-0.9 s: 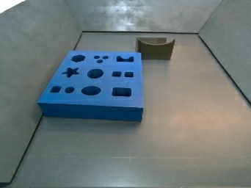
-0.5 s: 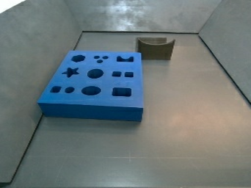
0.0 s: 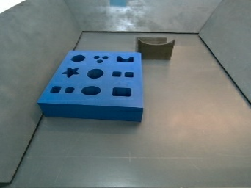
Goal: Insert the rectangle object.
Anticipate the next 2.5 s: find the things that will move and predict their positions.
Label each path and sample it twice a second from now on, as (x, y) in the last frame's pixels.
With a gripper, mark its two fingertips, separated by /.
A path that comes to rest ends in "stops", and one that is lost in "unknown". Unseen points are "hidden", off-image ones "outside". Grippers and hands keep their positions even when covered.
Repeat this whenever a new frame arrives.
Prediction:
light blue rectangular block: (118, 2) (120, 10) (120, 23) (119, 49) (120, 71) (121, 75)
gripper: outside outside (130, 16)/(115, 11) (124, 51)/(118, 43) (121, 75)/(120, 65) (122, 77)/(122, 67)

